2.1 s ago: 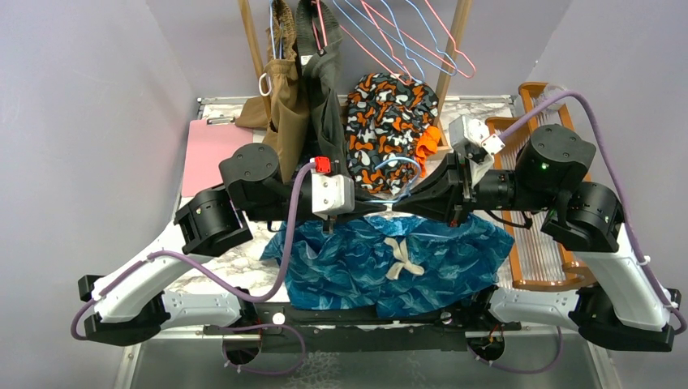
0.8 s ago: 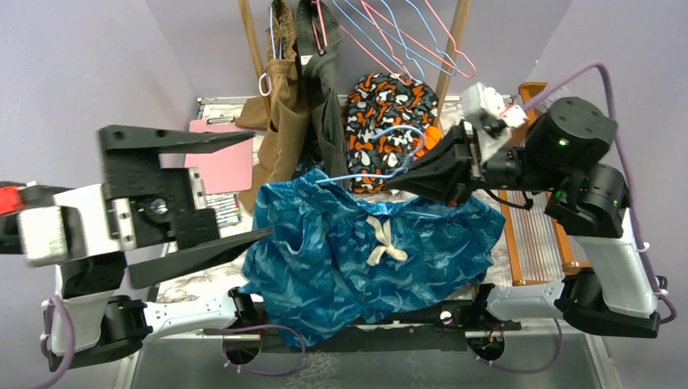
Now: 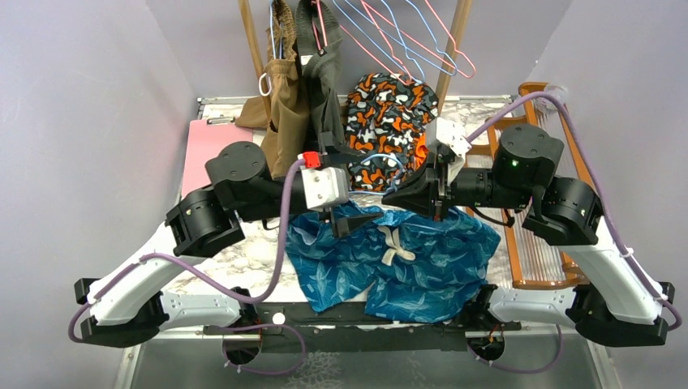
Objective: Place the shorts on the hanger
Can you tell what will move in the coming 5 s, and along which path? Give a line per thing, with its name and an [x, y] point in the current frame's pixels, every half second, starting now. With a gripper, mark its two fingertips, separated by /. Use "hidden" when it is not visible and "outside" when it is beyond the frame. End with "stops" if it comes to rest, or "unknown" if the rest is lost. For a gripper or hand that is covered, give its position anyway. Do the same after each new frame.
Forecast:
blue patterned shorts: [387, 256] [387, 261] [387, 262] [387, 264] [387, 264] [389, 264] [391, 244] [392, 233] [383, 229] [386, 219] [401, 206]
light blue wire hanger: [384, 196] [386, 201] [385, 205] [384, 209] [385, 211] [386, 204] [406, 165] [410, 146] [394, 134] [396, 118] [418, 106]
robot's left gripper: [373, 159]/[384, 211] [384, 181]/[387, 205] [384, 205]/[384, 205] [384, 213]/[384, 214] [385, 216]/[385, 217] [385, 210]/[386, 218] [314, 155]/[336, 206] [284, 177]/[315, 211] [266, 194]/[301, 209] [261, 195]/[297, 207] [260, 200]/[295, 206]
robot's right gripper: [382, 198]/[382, 198] [386, 203]/[386, 203] [387, 217]/[388, 201] [386, 219]/[388, 200] [378, 211]/[379, 200] [379, 204]/[379, 204] [407, 149]/[407, 149] [415, 133]/[415, 133] [383, 121]/[383, 121] [383, 102]/[383, 102] [371, 76]/[372, 76]

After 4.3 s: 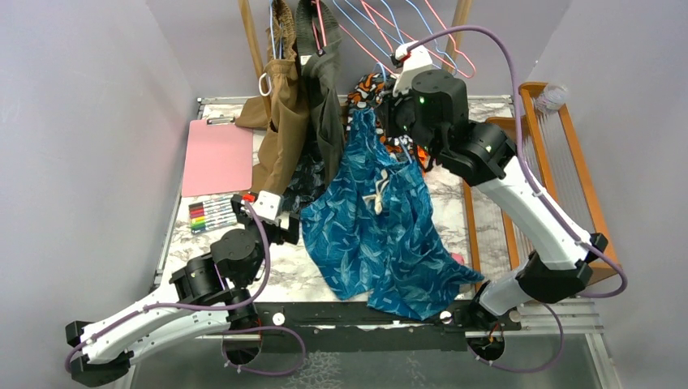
blue patterned shorts: [381, 224] [395, 211] [410, 198] [427, 187] [418, 182] [408, 177] [396, 161] [383, 148] [376, 156] stops
light blue wire hanger: [388, 122] [410, 111] [431, 99] [457, 89] [431, 79] [405, 70] [390, 54] [382, 43] [366, 49] stops
robot's left gripper: [263, 196]/[299, 208] [259, 198]/[295, 206] [255, 200]/[291, 204] [253, 200]/[289, 203] [255, 200]/[290, 203] [254, 200]/[289, 203] [254, 200]/[289, 204] [255, 201]/[291, 205] [255, 200]/[291, 204] [254, 199]/[290, 202] [241, 154]/[278, 150]
robot's right gripper: [378, 107]/[378, 107] [372, 91]/[372, 91] [394, 76]/[394, 76] [472, 75]/[472, 75] [462, 79]/[462, 79] [394, 66]/[395, 66] [381, 34]/[381, 34] [372, 27]/[373, 27] [361, 25]/[361, 25] [357, 22]/[358, 22] [362, 36]/[362, 36]

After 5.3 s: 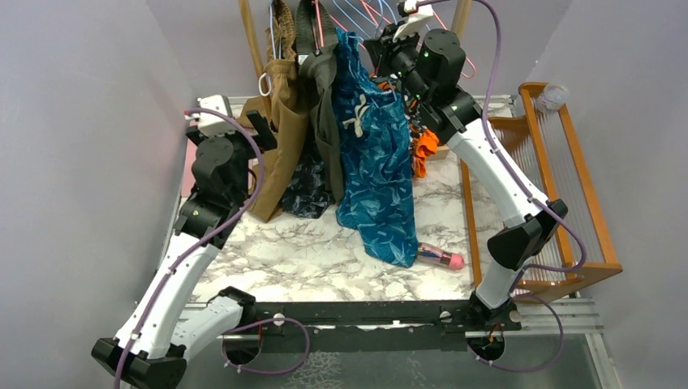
blue patterned shorts: [374, 157] [373, 165] [373, 168] [373, 169] [374, 169] [375, 169] [380, 170] [387, 172] [393, 167] [386, 176] [380, 172]
light blue wire hanger: [370, 53] [368, 61] [368, 66] [368, 67] [369, 68] [371, 69] [376, 72] [382, 76] [385, 63] [362, 67] [353, 63]
wooden clothes rack: [353, 59] [353, 59] [353, 59] [353, 59] [353, 60] [351, 63] [349, 71] [348, 82] [347, 91] stops
brown shorts on blue hanger: [276, 113] [276, 113] [276, 113] [276, 113] [276, 114] [276, 119] [278, 131] [280, 148] [280, 159] [279, 164] [279, 165]
olive shorts on pink hanger: [320, 95] [320, 95] [319, 95] [319, 95] [319, 95] [320, 98] [322, 106] [325, 118] [325, 129] [323, 135] [323, 135]
dark patterned shorts: [307, 185] [307, 185] [307, 185] [307, 185] [307, 185] [309, 188] [314, 198] [320, 212] [321, 223] stops
orange camouflage shorts: [390, 131] [390, 131] [390, 131] [390, 131] [390, 131] [391, 132] [394, 137] [397, 143] [399, 149] stops
robot's left gripper: [226, 126]/[263, 117] [217, 88]/[245, 75] [224, 67]/[251, 61] [242, 52]/[270, 52] [252, 52]/[264, 52] [254, 55]/[261, 55] [253, 67]/[259, 67] [253, 88]/[259, 88] [251, 100]/[258, 100] stops
robot's right gripper: [364, 42]/[364, 42] [360, 47]/[360, 47] [357, 62]/[357, 62] [358, 60]/[358, 60] [358, 60]/[358, 60] [362, 60]/[362, 60] [368, 64]/[369, 64] [381, 68]/[381, 68] [382, 54]/[382, 54] [346, 55]/[346, 54] [347, 38]/[348, 38]

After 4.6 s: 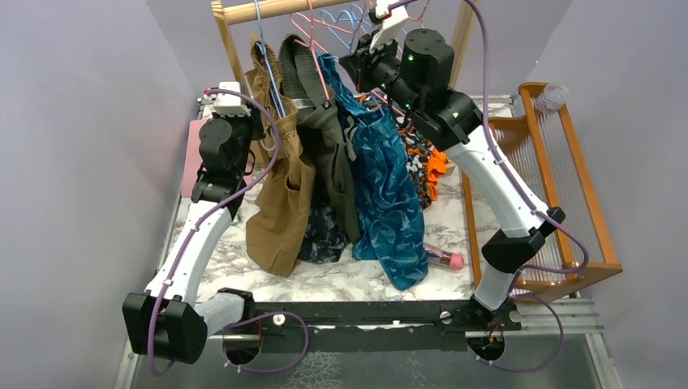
blue patterned shorts: [384, 178] [379, 170] [374, 161] [369, 153] [369, 157] [369, 157] [370, 159] [370, 159] [374, 156] [380, 153] [385, 155]
light blue wire hanger: [356, 69] [352, 62] [348, 54] [344, 47] [344, 50] [346, 50] [346, 54] [345, 54] [357, 52] [372, 49] [377, 52]
robot's right gripper: [342, 57]/[343, 57] [346, 35]/[346, 35] [334, 29]/[334, 29] [331, 26]/[331, 26] [324, 30]/[338, 26] [359, 41]/[378, 34] [349, 91]/[365, 83] [363, 96]/[366, 95] [385, 80]/[385, 80] [393, 79]/[393, 79] [397, 88]/[398, 88]

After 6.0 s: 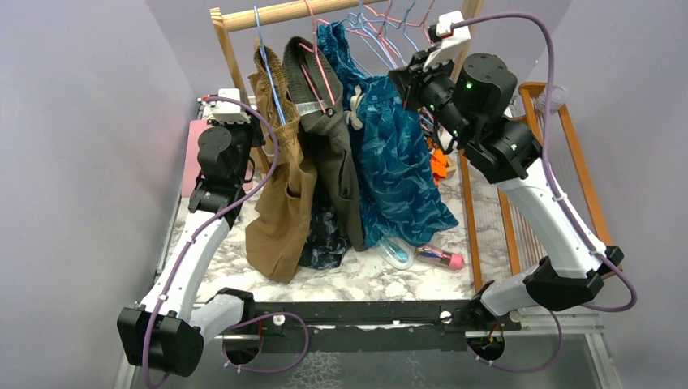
blue patterned shorts: [389, 148] [387, 157] [383, 156] [383, 159] [383, 161] [383, 161] [382, 160] stops
light blue wire hanger: [367, 45] [361, 59] [362, 56] [360, 58] stops
robot's left gripper: [250, 111]/[257, 111] [250, 111]/[257, 111] [250, 113]/[257, 113] [237, 141]/[265, 138] [227, 137]/[255, 131] [227, 160]/[253, 152] [226, 176]/[252, 169] [225, 186]/[250, 179] stops
robot's right gripper: [392, 70]/[393, 70] [375, 89]/[388, 84] [399, 148]/[416, 137] [399, 193]/[416, 184] [398, 189]/[416, 180] [397, 205]/[406, 192] [371, 198]/[378, 191] [375, 165]/[391, 164] [397, 152]/[415, 154] [380, 189]/[390, 182] [356, 178]/[369, 172]

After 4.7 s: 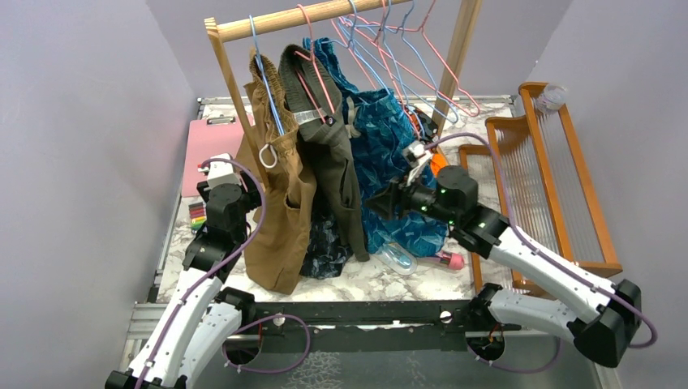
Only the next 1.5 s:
robot's right gripper: [364, 201]/[374, 193] [357, 167]/[370, 162] [365, 179]/[378, 165] [369, 144]/[386, 126]

